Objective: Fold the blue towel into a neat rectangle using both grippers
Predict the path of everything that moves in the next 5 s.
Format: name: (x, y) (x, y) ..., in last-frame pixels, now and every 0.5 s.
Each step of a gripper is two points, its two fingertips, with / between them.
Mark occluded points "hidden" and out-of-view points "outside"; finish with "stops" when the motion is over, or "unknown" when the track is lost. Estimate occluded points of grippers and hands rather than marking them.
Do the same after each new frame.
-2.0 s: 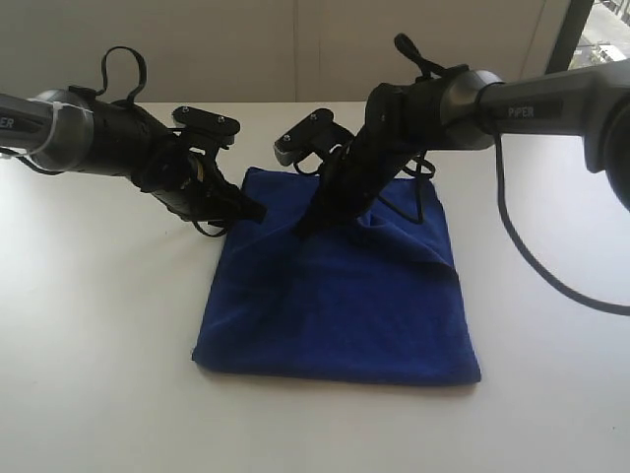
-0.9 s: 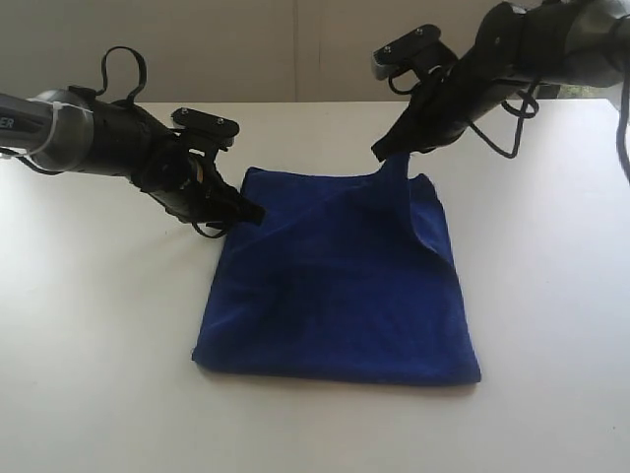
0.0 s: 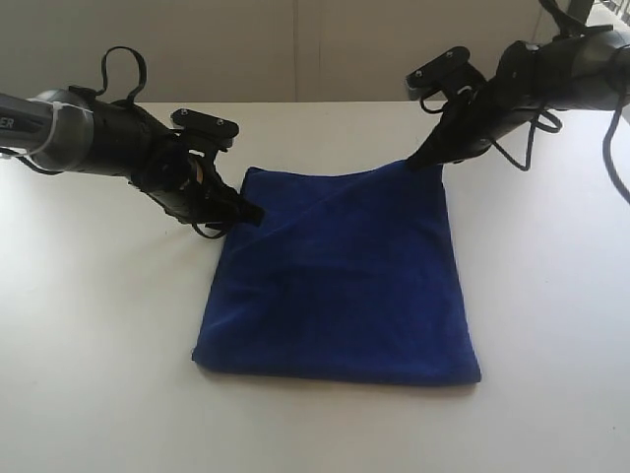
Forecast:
robot's left gripper: (206, 211)/(238, 218) (207, 211)/(238, 218) (194, 210)/(226, 216) (168, 197)/(200, 205) (209, 137)/(245, 144) (233, 162)/(268, 163) (243, 174)/(279, 172) (253, 170)/(287, 165) (264, 178)/(278, 176) (253, 166)/(286, 161) (252, 180)/(285, 176)
robot's right gripper: (437, 154)/(437, 154) (433, 167)/(440, 164) (430, 148)/(456, 138) (423, 199)/(423, 199) (410, 255)/(411, 255) (410, 254)/(410, 253) (410, 252)/(410, 252) (411, 257)/(411, 257) stops

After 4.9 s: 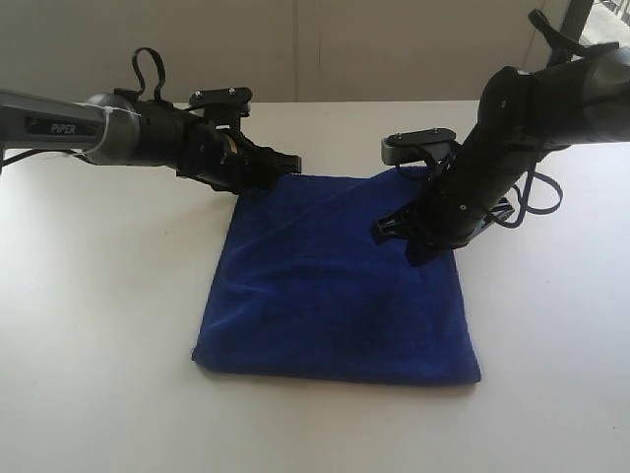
robot's left gripper: (252, 180)/(285, 175) (262, 184)/(274, 183) (269, 166)/(273, 166) (256, 176)/(260, 176) (238, 172)/(280, 171) (225, 188)/(228, 188) (252, 252)/(255, 253) (213, 287)/(217, 288) (177, 324)/(181, 324) (154, 335)/(211, 329) (176, 350)/(232, 342)
robot's right gripper: (412, 259)/(412, 259) (412, 259)/(412, 259) (412, 259)/(412, 259) (412, 259)/(412, 259) (412, 259)/(412, 259) (414, 215)/(414, 215) (428, 268)/(428, 268) (453, 289)/(454, 289) (478, 343)/(480, 343) (460, 354)/(511, 361) (451, 347)/(502, 358)

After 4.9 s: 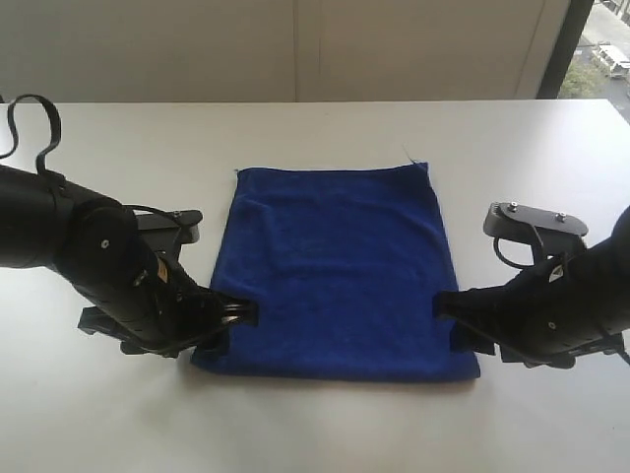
blue towel: (335, 280) (335, 280) (336, 282) (331, 280) (327, 279) (322, 282) (310, 311) (308, 317) stops
robot's left gripper: (175, 350)/(231, 342) (191, 350)/(236, 342) (211, 348)/(217, 347) (179, 363)/(186, 363) (206, 313)/(212, 311) (181, 313)/(188, 312) (163, 354)/(174, 352) (136, 357)/(200, 346) (143, 368)/(192, 391) (171, 346)/(169, 409) (174, 365)/(168, 427)
robot's right gripper: (452, 342)/(503, 353) (451, 362)/(490, 373) (469, 365)/(471, 365) (486, 363)/(487, 363) (476, 319)/(478, 319) (469, 313)/(470, 314) (477, 365)/(483, 366) (462, 370)/(499, 377) (449, 411)/(482, 406) (433, 429)/(433, 378) (438, 439)/(435, 387)

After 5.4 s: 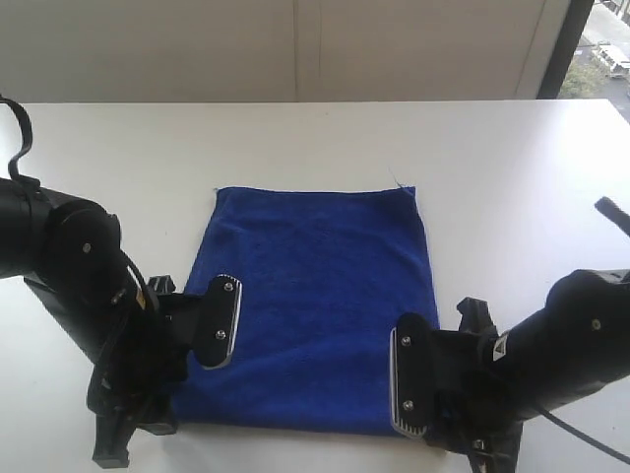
blue towel: (309, 317) (311, 317) (312, 276) (307, 256) (313, 258) (324, 264) (334, 270) (339, 279) (333, 273) (327, 267) (322, 260)
robot's left gripper: (176, 377)/(169, 437) (175, 400)/(174, 408) (195, 305)/(196, 313) (191, 219)/(194, 225) (198, 225)/(201, 231) (197, 260)/(199, 267) (193, 295)/(196, 302) (198, 255)/(201, 262) (210, 205)/(214, 210) (238, 172)/(242, 177) (258, 181)/(262, 185)
robot's right gripper: (438, 449)/(435, 401) (436, 426)/(436, 423) (431, 317)/(432, 315) (412, 251)/(413, 249) (412, 233)/(413, 232) (455, 250)/(456, 248) (491, 292)/(491, 290) (473, 284)/(474, 282) (454, 243)/(455, 241) (443, 235)/(444, 234) (437, 235)/(438, 234)

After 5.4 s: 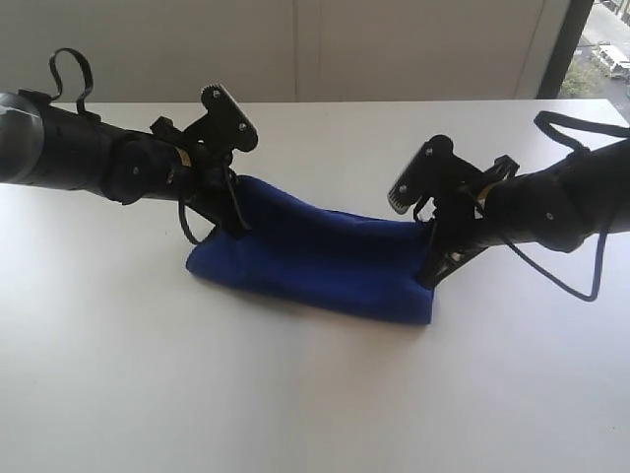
robot's left gripper: (236, 178)/(248, 191) (224, 165)/(260, 203) (198, 169)/(206, 175) (210, 242)/(213, 243) (206, 270)/(209, 271) (203, 278)/(206, 279) (204, 221)/(207, 222) (214, 258)/(217, 259) (195, 292)/(199, 293) (203, 229)/(206, 229) (228, 234)/(231, 234)
robot's right gripper: (421, 241)/(439, 217) (407, 218)/(437, 186) (455, 171)/(456, 171) (392, 223)/(392, 223) (390, 230)/(390, 230) (410, 217)/(410, 217) (399, 213)/(399, 213) (389, 273)/(389, 273) (399, 275)/(400, 275) (402, 254)/(402, 254) (400, 254)/(400, 253)

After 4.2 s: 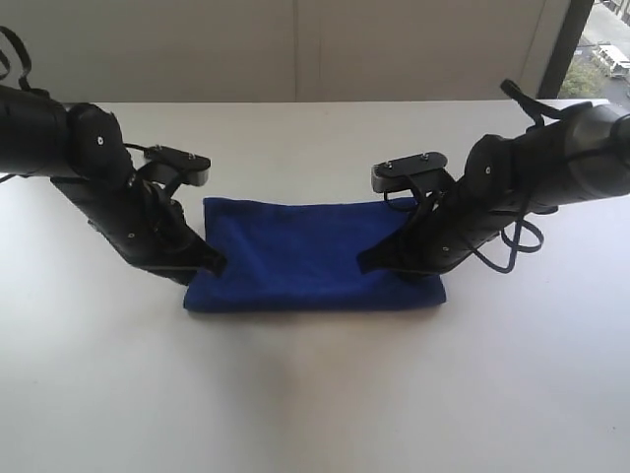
blue towel: (313, 256) (318, 257) (318, 257) (313, 260) (307, 262) (302, 265) (300, 265) (300, 265) (300, 264) (300, 263) (302, 255)
robot's left gripper: (190, 275)/(193, 276) (212, 228)/(215, 229) (242, 239)/(245, 239) (233, 271)/(236, 272) (212, 282)/(215, 283) (201, 267)/(205, 268) (217, 212)/(220, 213) (211, 228)/(214, 229) (199, 205)/(203, 206) (200, 250)/(203, 250) (204, 237)/(207, 237)
robot's right gripper: (400, 272)/(401, 272) (401, 240)/(401, 240) (400, 254)/(400, 254) (399, 252)/(399, 252) (398, 251)/(399, 251) (399, 235)/(399, 235) (400, 229)/(400, 229) (400, 230)/(400, 230) (400, 231)/(401, 231) (395, 252)/(395, 252) (396, 255)/(396, 255)

